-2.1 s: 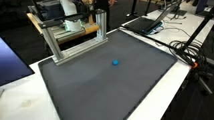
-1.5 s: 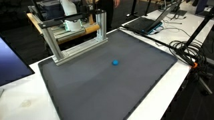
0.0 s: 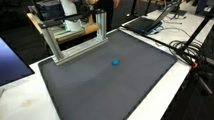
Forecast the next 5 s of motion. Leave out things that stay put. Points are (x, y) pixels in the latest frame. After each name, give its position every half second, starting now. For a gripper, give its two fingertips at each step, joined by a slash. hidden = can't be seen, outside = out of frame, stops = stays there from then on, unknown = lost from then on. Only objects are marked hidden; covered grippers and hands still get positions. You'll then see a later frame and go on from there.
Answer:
wooden dough roller: (91, 26) (91, 26) (91, 26) (91, 26) (91, 26) (92, 26) (92, 26) (92, 26) (92, 27) (96, 28) (104, 33)
gripper: outside (84, 3)/(97, 1) (84, 8)/(96, 6) (84, 11)/(95, 8) (84, 11)/(95, 9) (84, 11)/(95, 9) (86, 12)/(94, 10) (87, 12)/(93, 11) (88, 12)/(93, 11) (91, 11)/(97, 10) (100, 15)/(106, 14)

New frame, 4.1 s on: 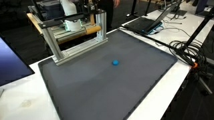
wooden dough roller: (93, 27) (97, 28) (106, 33) (111, 41) (113, 46) (115, 51) (116, 54) (116, 55) stops
gripper: (88, 12)/(94, 11) (92, 11)/(98, 10) (101, 16)/(108, 15) (108, 26)/(114, 25) (109, 29)/(115, 28) (112, 37)/(117, 35) (115, 41)/(119, 38) (115, 43)/(119, 41) (115, 44)/(119, 41) stops

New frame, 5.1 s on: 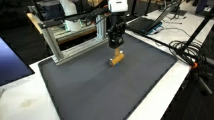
gripper: (115, 45)/(119, 42) (115, 45)/(119, 43) (114, 45)/(119, 43) (114, 45)/(119, 43) (115, 46)/(120, 43) (116, 47)/(121, 45) (115, 46)/(120, 44) (114, 46)/(119, 43) (113, 45)/(118, 43) (115, 47)/(120, 44) (117, 49)/(121, 46)

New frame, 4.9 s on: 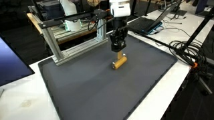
wooden dough roller: (119, 60) (116, 58) (112, 57) (113, 57) (117, 59) (118, 59) (117, 59) (117, 58) (117, 58) (117, 57) (120, 56)
blue dough: hidden hidden (112, 58) (114, 60) (117, 63) hidden (117, 63) (117, 63) (117, 63) (118, 62) (120, 60)
gripper: (117, 49)/(122, 46) (116, 47)/(120, 44) (112, 45)/(116, 42) (111, 46)/(116, 43) (117, 48)/(121, 45) (116, 48)/(121, 45) (116, 47)/(121, 44) (118, 46)/(121, 44) (118, 45)/(122, 43) (119, 44)/(122, 42) (122, 43)/(124, 40)

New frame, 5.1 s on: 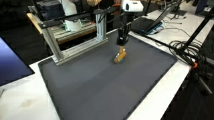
wooden dough roller: (120, 55) (124, 53) (123, 53) (117, 57) (119, 55) (121, 51) (123, 41) (119, 40) (116, 40) (114, 44) (111, 50)
blue dough: (121, 60) (124, 56) (123, 57) (116, 62) (115, 62) stops
gripper: (122, 43)/(125, 40) (124, 41)/(127, 38) (122, 42)/(126, 39) (117, 45)/(121, 42) (115, 45)/(119, 42) (120, 37)/(124, 34) (121, 25)/(122, 22) (117, 23)/(116, 20) (117, 24)/(116, 21) (116, 29)/(113, 26) (115, 37)/(111, 34)

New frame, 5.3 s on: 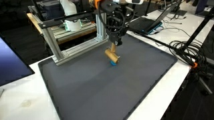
wooden dough roller: (112, 54) (114, 59) stops
gripper: (117, 41)/(112, 38) (120, 47)/(115, 43) (120, 48)/(116, 44) (122, 47)/(117, 43) (121, 47)/(116, 43) (120, 48)/(116, 44) (120, 48)/(116, 44) (118, 48)/(114, 44) stops

